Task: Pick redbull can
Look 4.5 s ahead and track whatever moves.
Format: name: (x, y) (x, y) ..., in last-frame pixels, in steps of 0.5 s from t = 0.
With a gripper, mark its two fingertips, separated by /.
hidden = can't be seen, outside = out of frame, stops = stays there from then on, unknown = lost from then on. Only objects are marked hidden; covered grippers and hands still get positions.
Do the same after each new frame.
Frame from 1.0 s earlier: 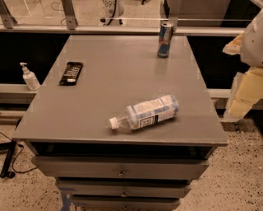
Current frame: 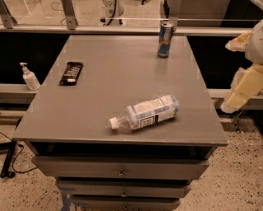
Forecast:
Red Bull can: (165, 40) (165, 40) (165, 40) (165, 40) (165, 40) (165, 40) (165, 40) (165, 40) (163, 40) (163, 34)
robot gripper: (225, 109)/(226, 46) (204, 86)/(216, 36) (191, 73)/(207, 29) (182, 64)/(202, 25) (174, 59)/(199, 24) (165, 54)/(190, 25) (155, 50)/(178, 27) (152, 45)/(167, 29) (155, 39)/(162, 32) (154, 32)/(162, 25)

